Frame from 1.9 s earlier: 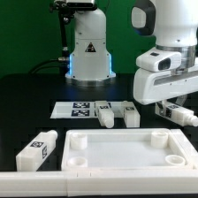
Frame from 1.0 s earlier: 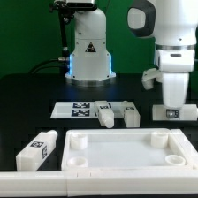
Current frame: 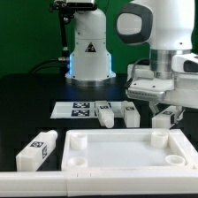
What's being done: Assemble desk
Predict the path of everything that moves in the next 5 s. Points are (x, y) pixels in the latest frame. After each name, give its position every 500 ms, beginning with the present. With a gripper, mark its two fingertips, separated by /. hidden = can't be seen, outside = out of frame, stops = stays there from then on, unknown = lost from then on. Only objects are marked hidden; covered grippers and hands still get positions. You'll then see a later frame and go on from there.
white table leg: (168, 118) (164, 118) stops
gripper: (172, 122)/(160, 120) (170, 123)/(155, 121) (178, 115)/(151, 111) (179, 112)/(156, 107) (175, 109)/(167, 103) (169, 109)/(172, 103) (162, 107)/(183, 103) (153, 108)/(183, 106) (154, 108)/(185, 110) (142, 111)/(171, 113) (141, 114)/(172, 112)

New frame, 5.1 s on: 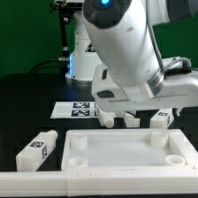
gripper: (142, 117)/(173, 114) (143, 117)/(174, 117) (143, 118)/(172, 121) (146, 120)/(174, 126) (154, 122)/(165, 124) (163, 107)/(163, 107) (160, 98)/(164, 99) (152, 119)/(179, 110) (159, 120)/(191, 113) (155, 116)/(186, 111) (154, 112)/(185, 109)

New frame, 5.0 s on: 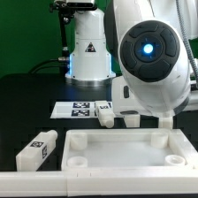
white table leg: (166, 118) hidden hidden hidden hidden (168, 70) (168, 77) (167, 89) (173, 99) (178, 108) (180, 116)
gripper: (154, 112)/(185, 109) (154, 119)/(184, 119) (156, 123)/(181, 123) (162, 114)/(175, 114) (163, 94)/(177, 93) (159, 66)/(175, 62) (157, 71)/(174, 67) (152, 72)/(171, 68) (159, 82)/(176, 80) (172, 87)/(189, 85) (169, 98)/(185, 96)

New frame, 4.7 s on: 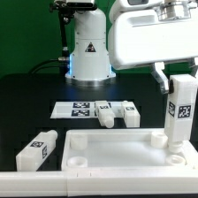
white table leg: (181, 112) (180, 119) (179, 125) (178, 127) (176, 129) (176, 129) (177, 129) (178, 129) (176, 129) stops
gripper: (172, 91)/(189, 89) (170, 100)/(187, 98) (171, 108)/(188, 106) (173, 109)/(190, 107) (165, 111)/outside (159, 112)/outside (167, 110)/(193, 105) (171, 107)/(189, 107) (178, 103)/(192, 105) (166, 105)/outside (162, 109)/outside

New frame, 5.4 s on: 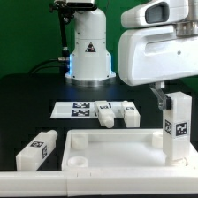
white table leg: (177, 128) (182, 128) (180, 128) (180, 129) (179, 129) (179, 129) (178, 130) stops
gripper: (169, 108)/outside (176, 105)/(195, 104) (174, 104)/(191, 105) (174, 103)/(192, 106) (162, 105)/outside (162, 112)/outside (170, 110)/(189, 109) (173, 108)/(186, 112) (182, 108)/(187, 113) (170, 106)/outside (160, 110)/outside

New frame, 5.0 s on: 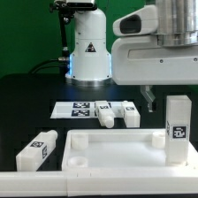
gripper: (160, 110)/outside (169, 110)/(192, 111) (172, 109)/(186, 114) (174, 109)/(185, 114) (161, 109)/outside (165, 112)/outside (173, 112)/(193, 113) (176, 110)/(190, 114) (182, 110)/(187, 115) (168, 108)/(193, 115) (159, 112)/outside

